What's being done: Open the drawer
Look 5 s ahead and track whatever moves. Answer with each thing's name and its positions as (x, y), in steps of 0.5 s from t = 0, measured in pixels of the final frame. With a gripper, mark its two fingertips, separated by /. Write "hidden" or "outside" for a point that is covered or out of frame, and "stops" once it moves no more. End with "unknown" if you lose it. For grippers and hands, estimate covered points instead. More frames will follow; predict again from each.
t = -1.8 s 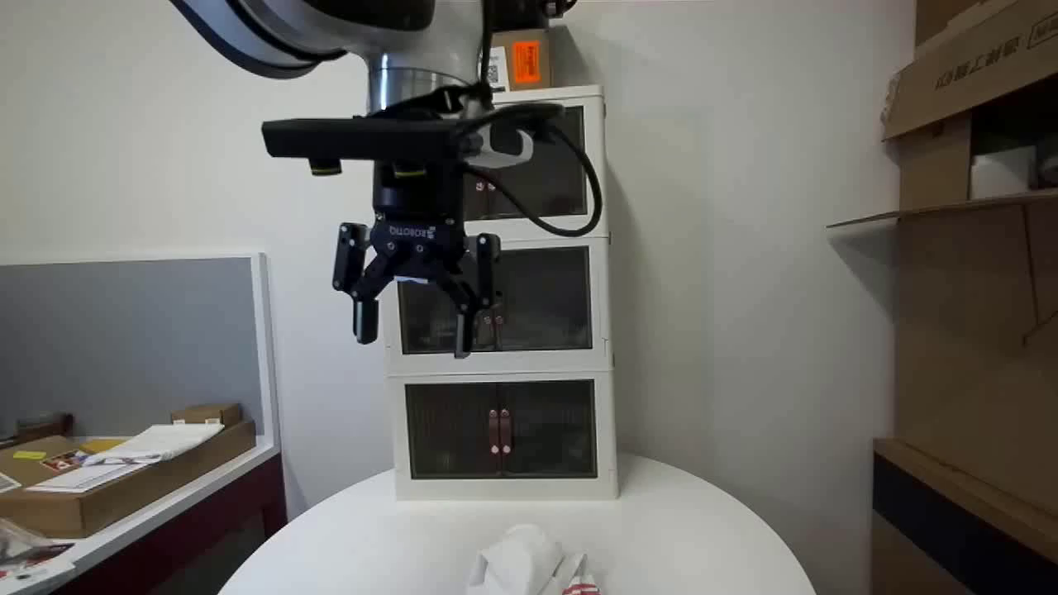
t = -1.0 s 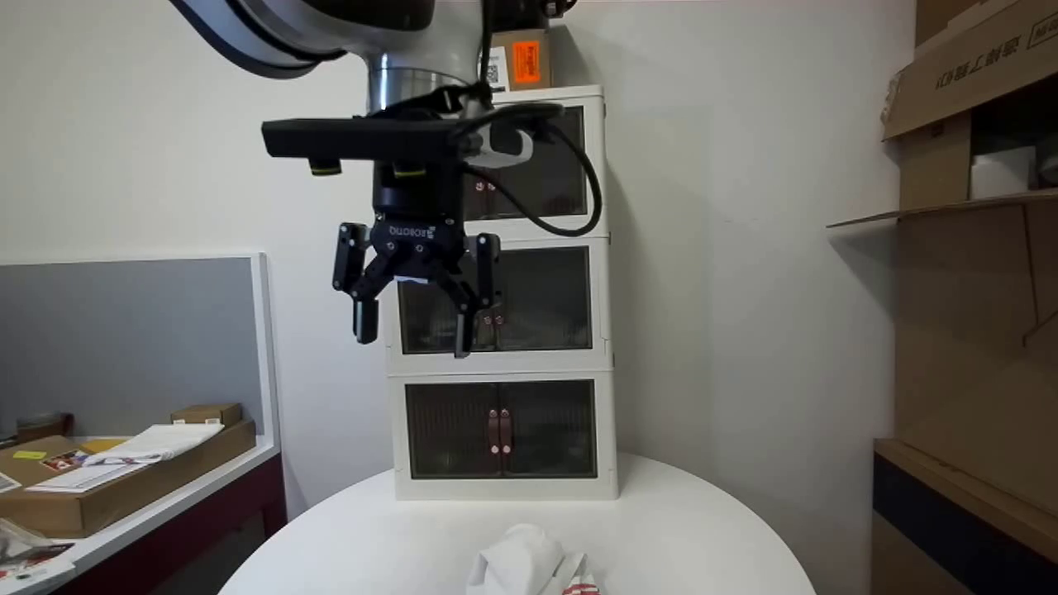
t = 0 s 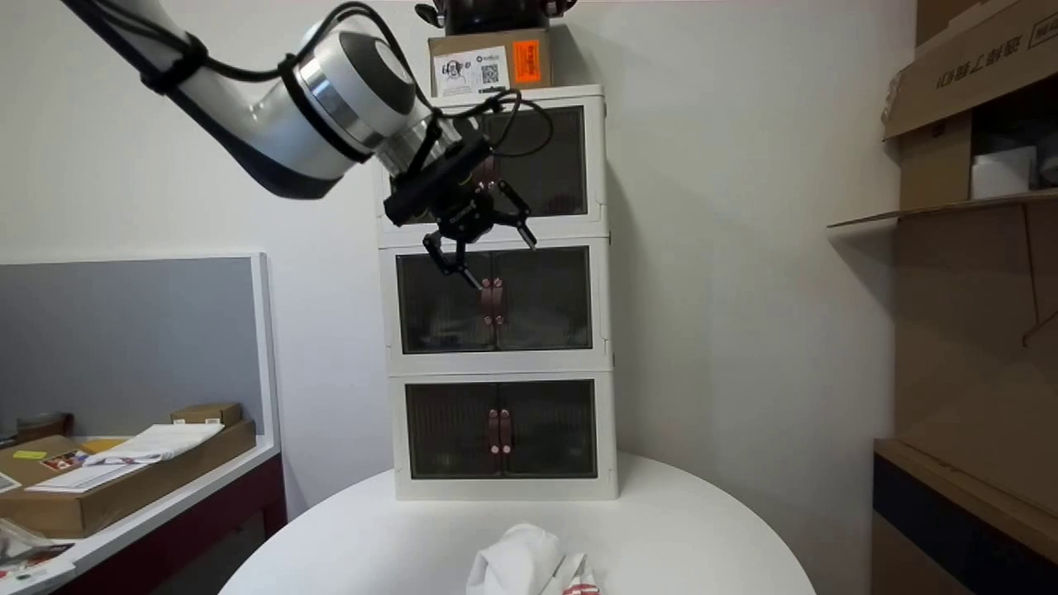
gripper: (534, 249)/(486, 285) (530, 225)/(498, 267) (513, 238)/(485, 278) (516, 225)/(491, 267) (485, 210)/(478, 251) (487, 268)/(480, 298) (493, 279)/(480, 300) (492, 287)/(477, 304) (496, 288)/(484, 298) (486, 297)/(484, 298) (480, 299)/(480, 300)

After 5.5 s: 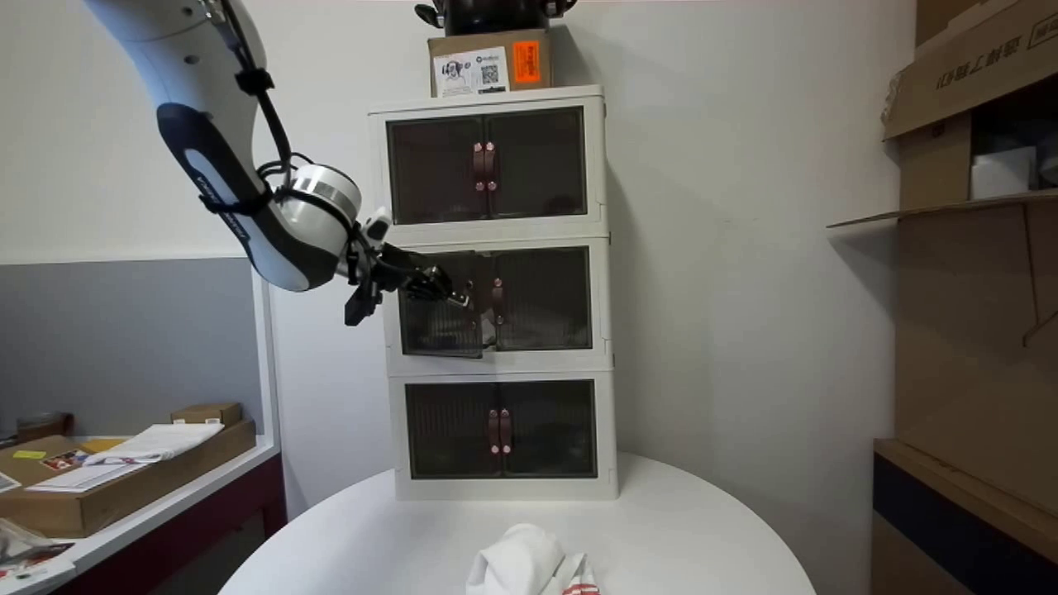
gripper: (466, 301)/(465, 302) (447, 288)/(433, 297) (427, 280)/(399, 296) (426, 245)/(389, 264) (470, 195)/(433, 224) (463, 211)/(424, 237) (457, 240)/(411, 261) (469, 222)/(422, 247) (501, 226)/(457, 250) (506, 245)/(465, 268) (488, 256)/(449, 277)

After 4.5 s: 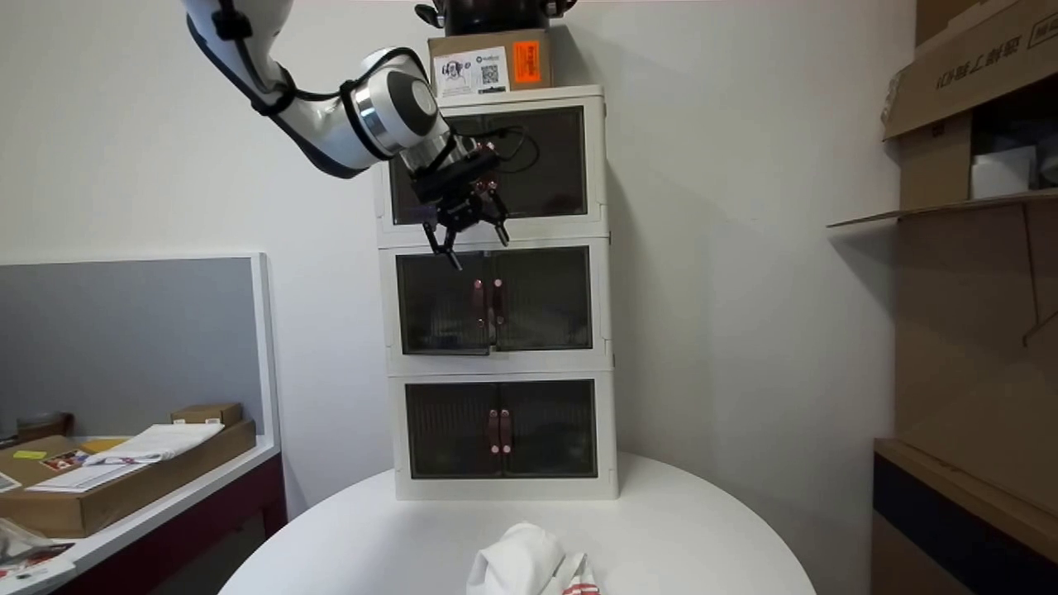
dark translucent cabinet door: (443, 304) (443, 304) (445, 302) (436, 305) (412, 307) (380, 310) (365, 311) stops
gripper: (505, 246)/(465, 269) (487, 256)/(448, 277) (488, 256)/(450, 276) (481, 256)/(439, 273) (403, 275)/(356, 282) (382, 279)/(333, 285) (385, 270)/(337, 277) (389, 218)/(339, 222) (433, 174)/(384, 179) (480, 215)/(432, 224) (464, 274)/(419, 283)

